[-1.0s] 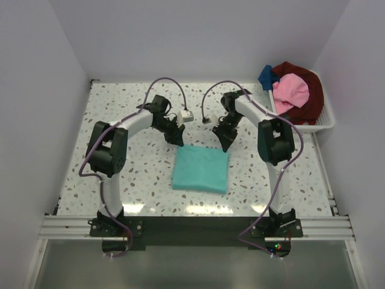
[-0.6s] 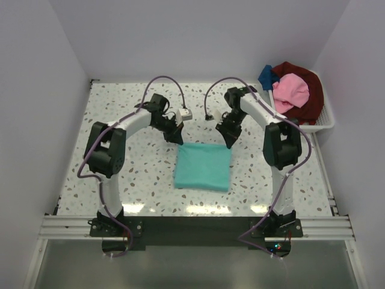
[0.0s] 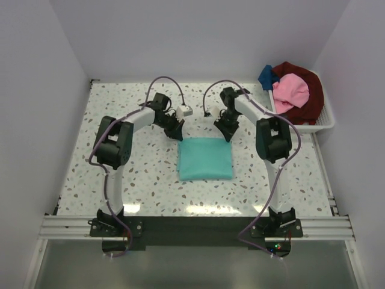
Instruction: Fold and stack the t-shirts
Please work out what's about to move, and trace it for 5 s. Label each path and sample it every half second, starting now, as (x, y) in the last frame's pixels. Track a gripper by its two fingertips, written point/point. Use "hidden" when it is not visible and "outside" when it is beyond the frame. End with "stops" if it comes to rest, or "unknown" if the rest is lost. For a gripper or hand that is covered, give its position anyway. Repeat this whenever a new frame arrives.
teal folded t-shirt: (205, 159) (203, 152) (202, 152) (201, 152) (200, 153) (200, 152) (199, 149) (200, 150) (216, 155) (260, 165) (289, 170)
robot's left gripper: (182, 139)/(182, 139) (168, 120)/(177, 131) (191, 163)/(198, 169) (188, 165)/(195, 162) (186, 151)/(192, 152) (190, 139)/(197, 138) (178, 125)/(187, 127) (147, 105)/(164, 111) (145, 110)/(161, 117) (146, 103)/(162, 110) (147, 101)/(162, 108)
robot's right gripper: (228, 141)/(228, 141) (220, 134)/(231, 124) (207, 155)/(217, 156) (205, 164)/(214, 171) (211, 149)/(218, 152) (207, 142)/(216, 145) (213, 134)/(225, 131) (188, 154)/(200, 140) (213, 165)/(224, 152) (267, 184)/(277, 170) (287, 180)/(296, 167)

